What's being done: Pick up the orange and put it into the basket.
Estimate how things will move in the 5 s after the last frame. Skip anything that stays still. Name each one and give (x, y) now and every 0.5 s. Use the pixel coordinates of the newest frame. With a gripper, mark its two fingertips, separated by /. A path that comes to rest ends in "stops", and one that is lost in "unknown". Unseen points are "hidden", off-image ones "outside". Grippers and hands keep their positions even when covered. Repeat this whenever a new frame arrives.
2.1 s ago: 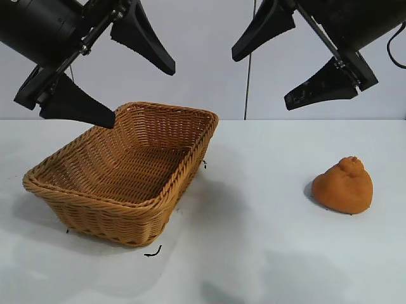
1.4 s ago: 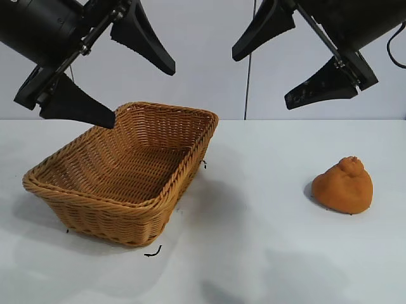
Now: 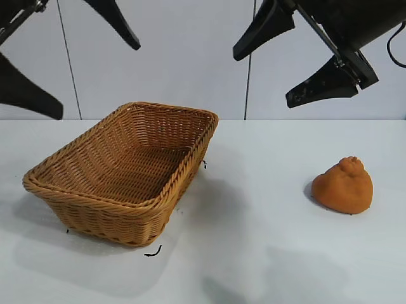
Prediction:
wicker basket: (121, 173) (121, 173) (121, 173) (121, 173) (121, 173) (121, 173) (121, 173) (128, 169) (142, 160) (157, 151) (170, 153)
left gripper: (61, 115)/(138, 47) (24, 160)/(100, 93) (45, 211)/(106, 148) (53, 235)/(105, 178) (57, 240)/(107, 185) (64, 238)/(103, 192) (72, 235)/(97, 200) (76, 223)/(93, 197) (74, 199)/(90, 183) (72, 175)/(87, 168) (71, 157)/(88, 160)

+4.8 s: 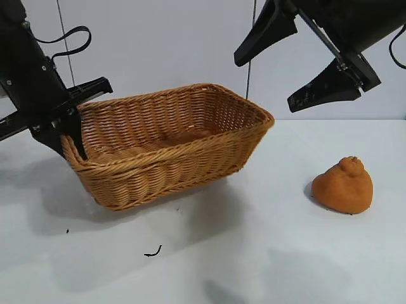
wicker basket: (166, 146) (175, 163) (176, 176) (176, 182) stops
left gripper: (71, 161)/(85, 159) (72, 154)/(92, 162) (77, 161)/(97, 171) (75, 162)/(100, 171) (62, 138)/(110, 134) (44, 101)/(105, 93) (13, 85)/(40, 80) outside outside outside outside

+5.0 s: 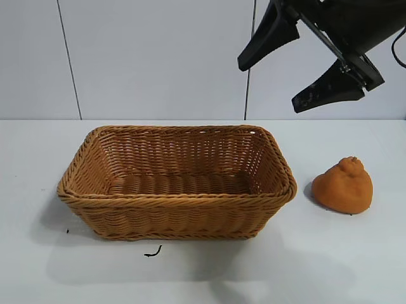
orange: (343, 186) (343, 186) (343, 186) (343, 186) (343, 185) (346, 169) (339, 109) (276, 84) (204, 100) (175, 144) (177, 170)
right gripper: (240, 68)/(294, 108) (279, 66)/(338, 84) (339, 86)/(403, 82) (328, 142)/(389, 145) (325, 184)/(375, 188) (341, 170)/(368, 159) (334, 111)/(361, 99) (271, 87)/(299, 71) (200, 105)/(226, 88) (170, 149)/(194, 133) (161, 138)/(199, 126)

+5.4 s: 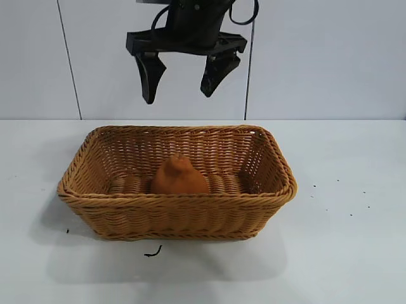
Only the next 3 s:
right gripper: (149, 103)/(207, 96) (222, 83)/(276, 75) (307, 77)/(363, 74) (339, 79)/(399, 80) outside outside outside

